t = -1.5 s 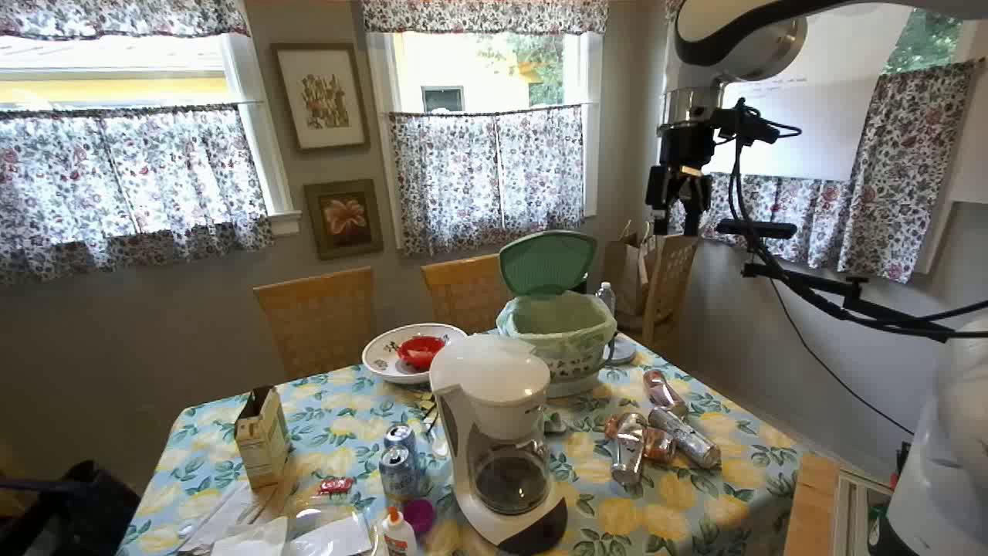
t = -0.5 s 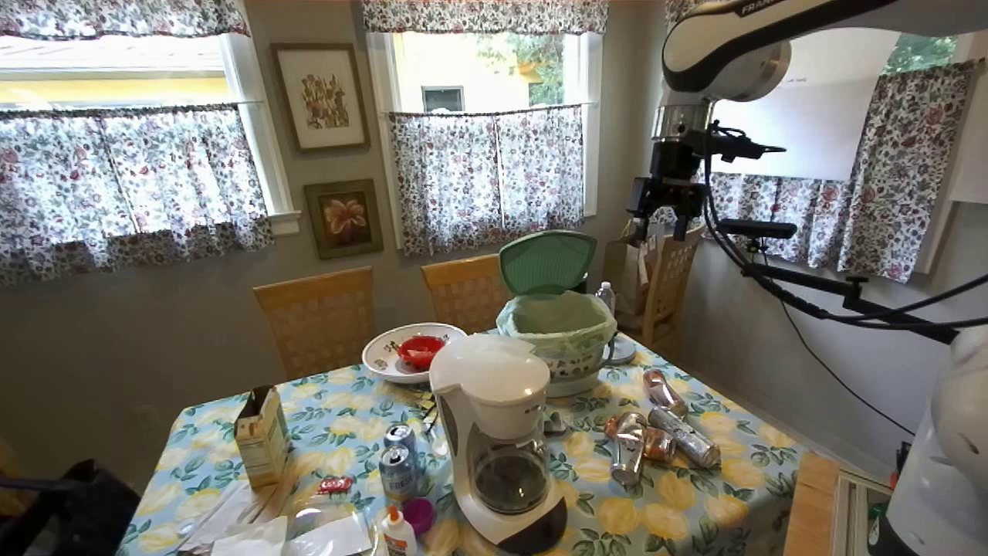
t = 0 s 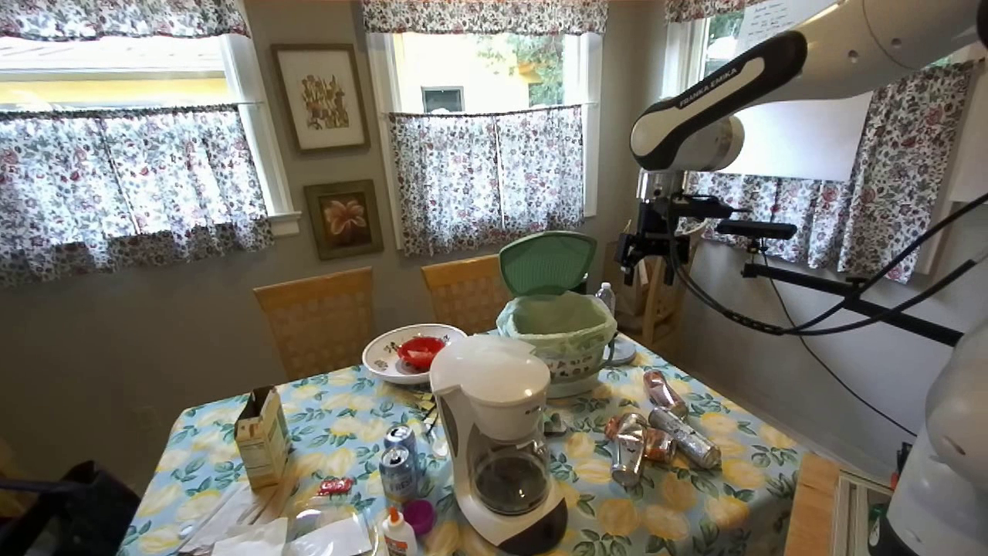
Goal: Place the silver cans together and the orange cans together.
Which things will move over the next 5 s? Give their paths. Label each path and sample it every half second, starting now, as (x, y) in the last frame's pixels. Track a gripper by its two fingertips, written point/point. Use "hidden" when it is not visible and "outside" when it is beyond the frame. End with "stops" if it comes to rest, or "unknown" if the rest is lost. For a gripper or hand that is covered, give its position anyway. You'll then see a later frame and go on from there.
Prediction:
gripper: (669, 283)/(631, 285) (669, 303)/(631, 305) (670, 308)/(632, 310) (671, 348)/(633, 354) (665, 381)/(632, 391) (656, 392)/(626, 403) (651, 399)/(622, 410) (651, 401)/(623, 412) (649, 403)/(622, 415) (644, 409)/(620, 422) (638, 410)/(615, 424)

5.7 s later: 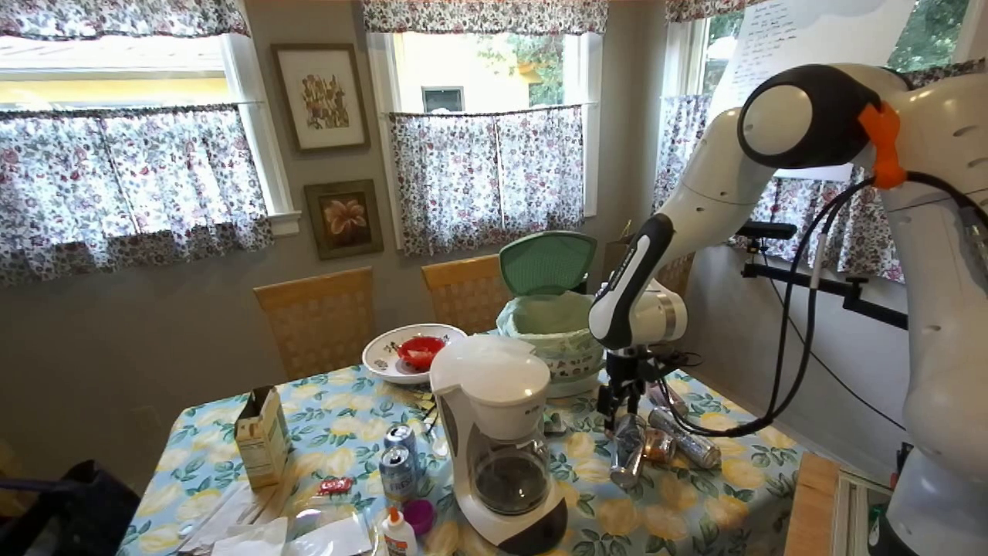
gripper: (633, 414)/(611, 428) (617, 411)/(597, 425) (629, 408)/(603, 420) (635, 408)/(599, 416) (656, 415)/(617, 424) (657, 421)/(617, 429) (651, 430)/(612, 438) (646, 440)/(615, 446) (636, 439)/(612, 444) (627, 441)/(604, 449) (624, 441)/(604, 452)

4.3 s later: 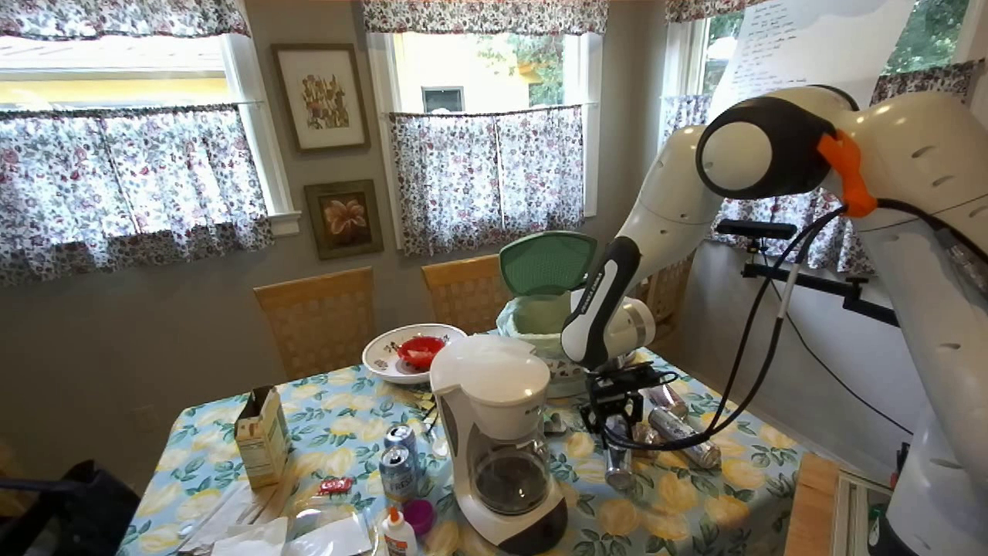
gripper: (630, 440)/(607, 446) (625, 441)/(604, 450) (623, 443)/(605, 456) (619, 443)/(604, 458) (623, 438)/(607, 459) (626, 415)/(602, 437) (645, 399)/(615, 416) (654, 396)/(624, 411) (682, 402)/(650, 418) (696, 410)/(664, 425) (704, 418)/(672, 433)

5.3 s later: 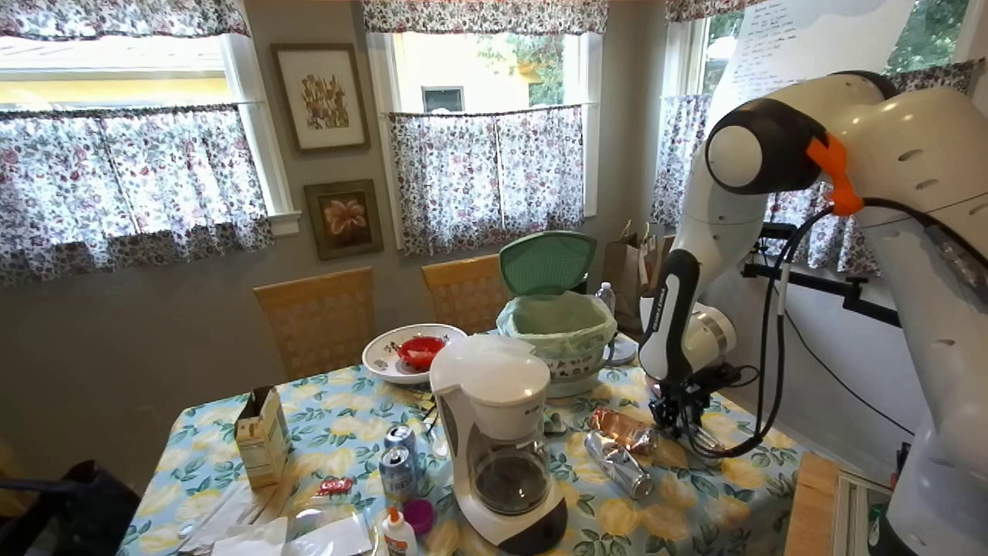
tall silver can: (689, 437) (675, 430) (659, 426) (638, 426) (617, 425) (604, 434) (600, 447) (602, 458) stops
gripper: (697, 424)/(676, 435) (677, 424)/(670, 428) (653, 410)/(648, 413) (633, 407)/(628, 410) (616, 414)/(610, 417) (601, 431)/(595, 434) (602, 441)/(596, 445) (606, 449)/(601, 453) (614, 440)/(593, 453) (622, 408)/(591, 424) (639, 397)/(608, 409)

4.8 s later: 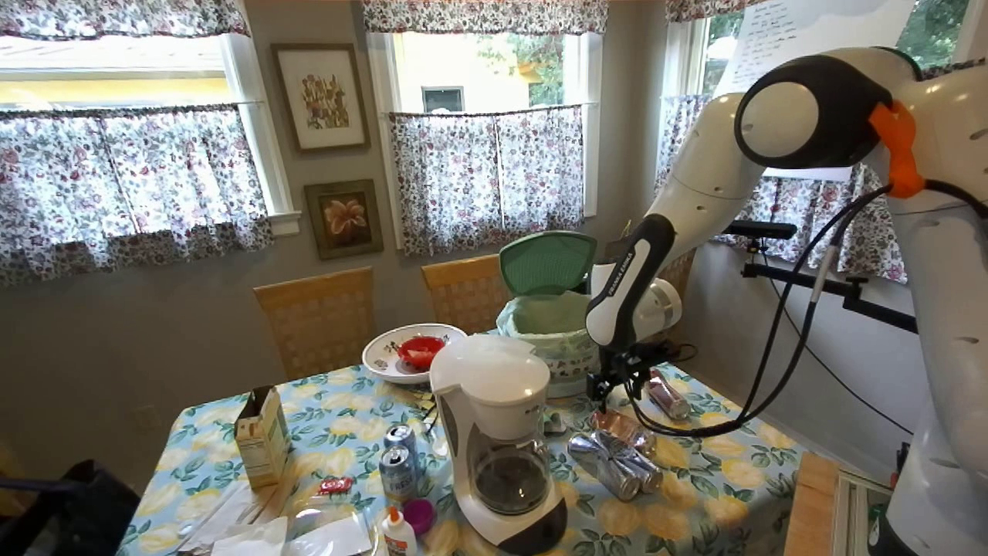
gripper: (636, 398)/(604, 411) (638, 401)/(607, 413) (633, 412)/(604, 425) (630, 420)/(608, 431) (626, 418)/(618, 422) (640, 415)/(639, 416) (641, 407)/(630, 412) (624, 399)/(598, 410) (623, 408)/(594, 421) (620, 413)/(592, 428) (629, 417)/(603, 436)

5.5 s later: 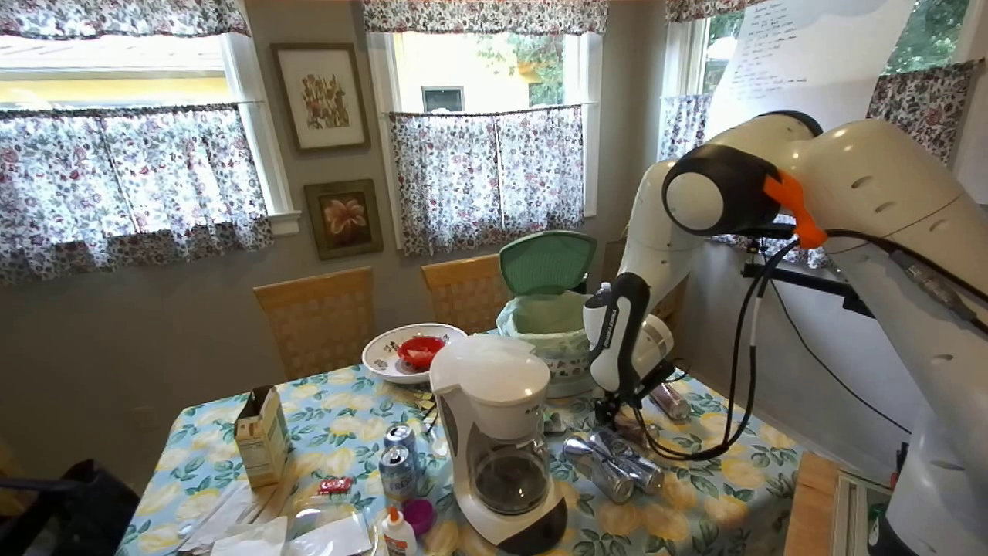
crushed orange can: (630, 422) (639, 417) (649, 412) stops
gripper: (638, 407)/(614, 428) (641, 407)/(626, 420) (650, 402)/(636, 414) (655, 397)/(638, 411) (655, 382)/(629, 401) (661, 375)/(633, 391) (652, 372)/(621, 383) (648, 376)/(617, 385) (657, 374)/(625, 382) (673, 369)/(639, 377) (676, 366)/(642, 374)

